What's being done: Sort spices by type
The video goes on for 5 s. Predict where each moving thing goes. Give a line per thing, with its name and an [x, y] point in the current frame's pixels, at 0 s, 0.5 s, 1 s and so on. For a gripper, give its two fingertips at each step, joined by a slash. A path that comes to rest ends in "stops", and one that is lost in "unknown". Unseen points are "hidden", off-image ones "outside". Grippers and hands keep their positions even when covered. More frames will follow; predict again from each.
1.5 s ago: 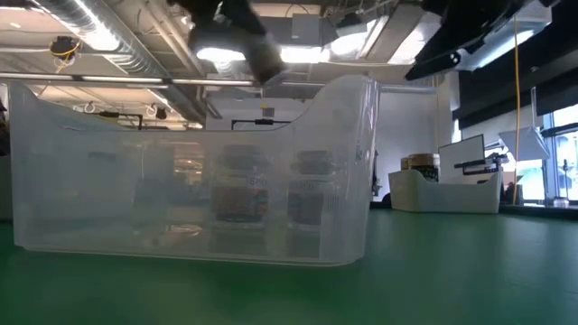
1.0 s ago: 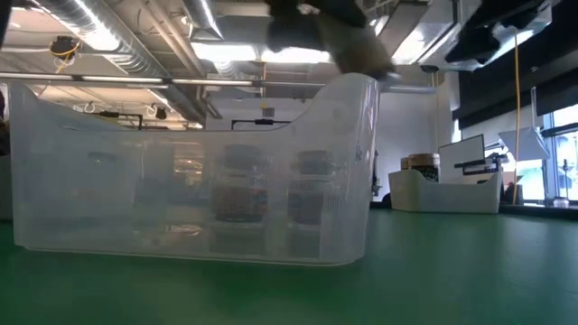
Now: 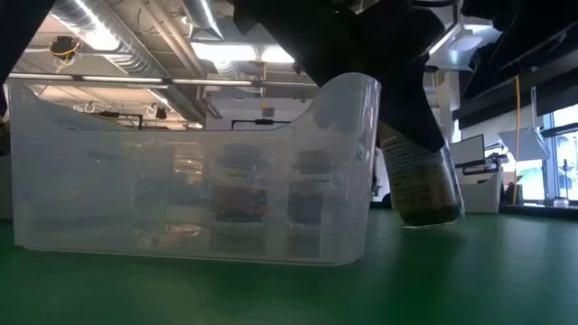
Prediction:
tall spice jar with tan label and gold lid: [419, 170] [422, 169] [425, 169] [425, 169] [425, 169] [424, 170] [428, 114] [436, 101] [446, 134] [452, 162] [456, 176]
robot's left gripper: [403, 147]/[435, 140] [377, 81]/[396, 66] [302, 35]/[306, 16] [265, 18]/outside [270, 24]/[268, 9] [272, 33]/[273, 22] stops
robot's right gripper: [495, 65]/[469, 95] [463, 39]/[439, 77] [412, 37]/[396, 73] [427, 68]/[403, 100] [426, 127]/[404, 143] [423, 136]/[405, 143] [416, 77]/[419, 74] [422, 86]/[438, 76] [432, 126]/[452, 118] [438, 157]/[458, 152] [437, 162]/[461, 156]

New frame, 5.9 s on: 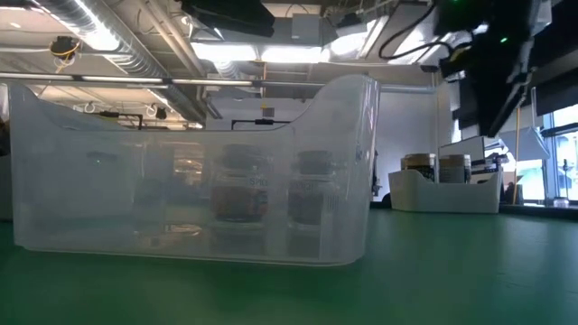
dark spice bottle with yellow lid: hidden hidden hidden hidden hidden hidden [479, 41] [412, 41] [346, 41] [325, 36] [262, 53]
robot's left gripper: [273, 32]/[272, 22] [275, 26]/[275, 18] [279, 18]/[279, 9] [279, 18]/[279, 9] [278, 21]/[281, 6] [276, 25]/[280, 7] [265, 42]/[268, 23] [282, 25]/[283, 5] [299, 37]/[299, 34] [297, 51]/[297, 51] outside
robot's right gripper: [480, 135]/[489, 137] outside outside outside outside outside outside/[515, 35] [401, 31]/[392, 46] [354, 25]/[351, 35] outside/[319, 10] [263, 14]/[268, 26]

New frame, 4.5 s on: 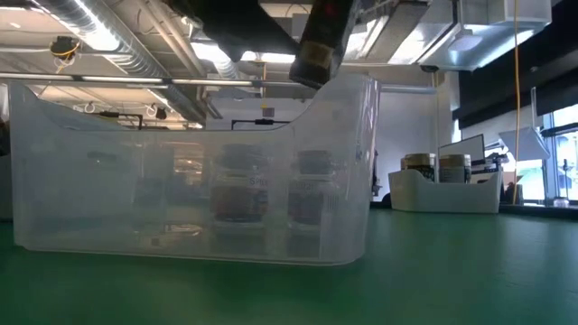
dark spice bottle with yellow lid: [325, 36] [262, 53] [223, 70] [214, 115] [221, 166] [226, 168] [226, 168] [226, 168] [226, 168] [203, 129] [174, 79]
robot's left gripper: [297, 51]/[297, 51] outside outside outside [206, 13]/[202, 0] [201, 18]/[196, 3] [236, 33]/[232, 19] [247, 88]/[247, 73] [234, 143]/[234, 140] [234, 152]/[234, 152] [204, 79]/[204, 70]
robot's right gripper: outside/[319, 10] [263, 14]/[268, 26] [216, 42]/[226, 52] [207, 96]/[217, 102] [227, 139]/[236, 142] [254, 118]/[258, 124] [354, 121]/[346, 124] [377, 171]/[367, 164] [377, 171]/[366, 165] [367, 162]/[356, 158] [366, 161]/[355, 157]

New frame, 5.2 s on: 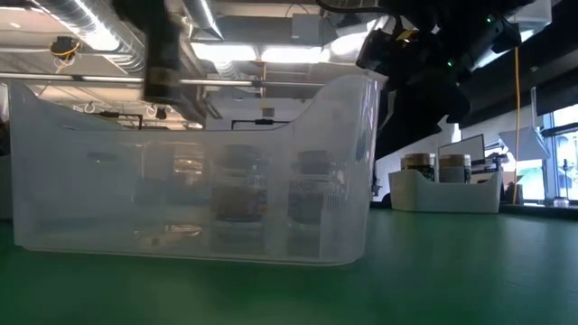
dark spice bottle with yellow lid: [163, 60] [98, 82] [57, 114] [55, 147] [56, 155] stops
robot's left gripper: [174, 54]/[176, 44] [98, 74]/[102, 70] [60, 103]/[62, 107] [56, 131]/[59, 136] [45, 136]/[47, 144] [75, 103]/[78, 97] [110, 96]/[109, 82] [165, 45]/[157, 10] [165, 40]/[148, 4] outside outside
robot's right gripper: [364, 160]/[354, 156] [362, 158]/[352, 154] [363, 157]/[352, 155] [362, 157]/[351, 154] [362, 157]/[351, 154] [361, 156]/[350, 153] [361, 156]/[350, 153] [361, 156]/[350, 153] [360, 155]/[349, 152] [361, 156]/[348, 151] [349, 145]/[336, 139]

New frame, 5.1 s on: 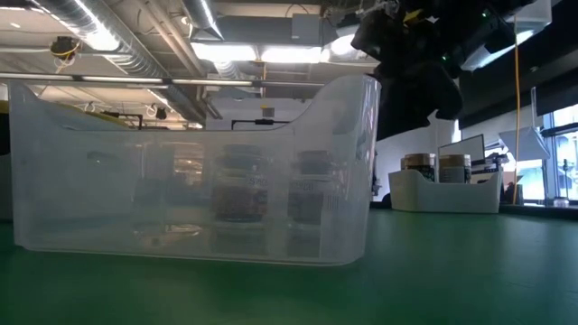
small glass spice jar with barcode label: hidden hidden hidden hidden hidden [65, 7] [156, 64] [157, 154] [156, 180] [160, 184] [160, 184]
robot's left gripper: outside outside outside outside outside outside [153, 67]/[150, 38] [154, 168]/[143, 164] [162, 173]/[148, 168] [185, 68]/[172, 60] [208, 36]/[208, 25]
robot's right gripper: [349, 145]/[336, 138] [351, 147]/[337, 140] [357, 152]/[342, 145] [356, 150]/[341, 144] [360, 155]/[344, 147] [377, 169]/[358, 160] [375, 167]/[357, 159] [373, 167]/[356, 158] [372, 166]/[355, 158] [372, 166]/[355, 157] [364, 140]/[350, 138]

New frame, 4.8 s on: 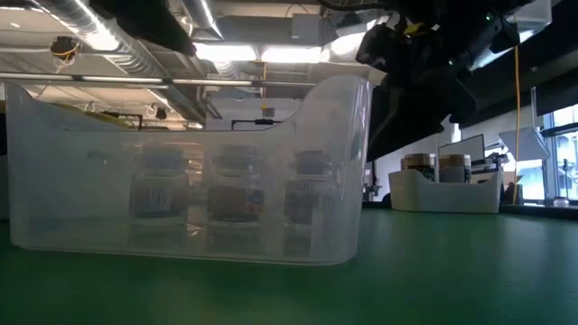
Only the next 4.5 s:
small glass jar of brown spice: hidden hidden hidden hidden hidden hidden hidden [419, 15] [346, 2] [333, 36]
robot's left gripper: [196, 55]/[190, 45] [209, 30]/[213, 21] [211, 38]/[217, 29] [212, 36]/[217, 31] [212, 40]/[218, 34] [212, 40]/[218, 34] [212, 41]/[218, 33] [208, 54]/[214, 48] [204, 68]/[210, 60] [203, 69]/[209, 60]
robot's right gripper: [364, 158]/[350, 153] [439, 84]/[412, 106] outside outside outside outside outside outside/[407, 15] outside [305, 38]/[293, 57]

